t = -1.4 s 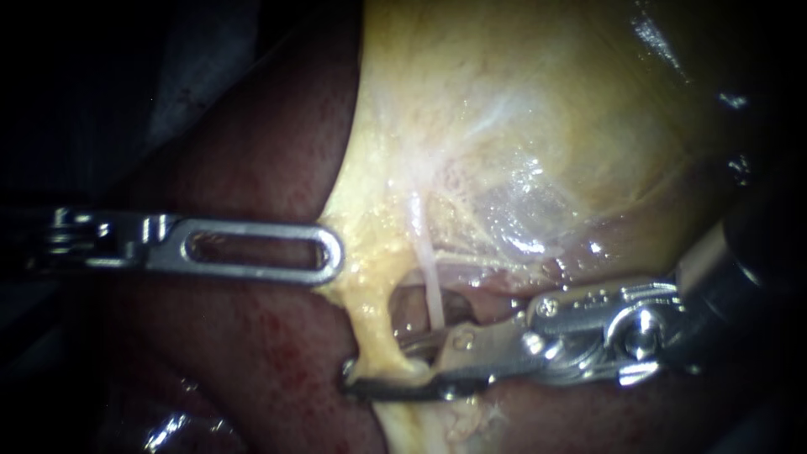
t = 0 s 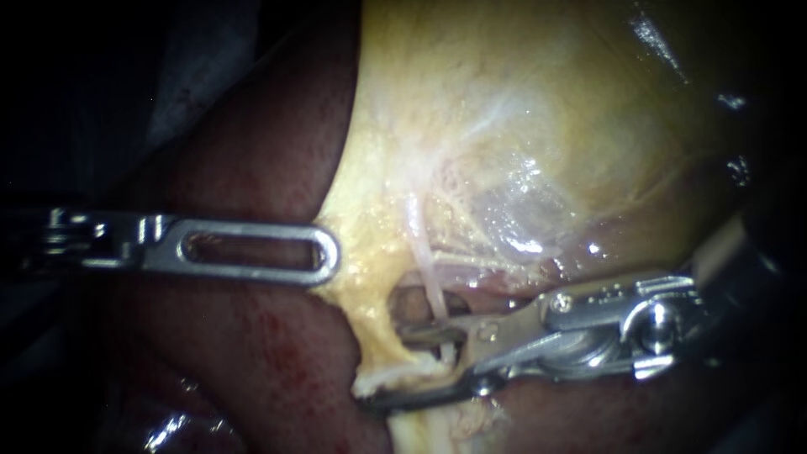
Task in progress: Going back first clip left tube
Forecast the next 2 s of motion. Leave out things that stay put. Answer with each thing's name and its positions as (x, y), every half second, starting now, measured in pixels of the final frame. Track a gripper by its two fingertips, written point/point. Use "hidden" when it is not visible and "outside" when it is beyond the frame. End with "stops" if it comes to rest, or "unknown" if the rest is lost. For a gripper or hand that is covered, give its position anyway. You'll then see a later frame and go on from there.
white surgical clip: (396, 377) (392, 376) (395, 375) (405, 380) (420, 390)
yellow duct tube: (376, 340) (375, 340) (378, 339) (391, 342) (416, 348)
left gripper: (339, 253)/(335, 260) (339, 253)/(335, 260) (343, 252)/(339, 259) (363, 257)/(359, 263) (406, 269)/(401, 275)
right gripper: (392, 334)/(363, 402) (444, 286)/(432, 359) (540, 195)/(540, 266) (563, 189)/(561, 263) (562, 192)/(560, 264)

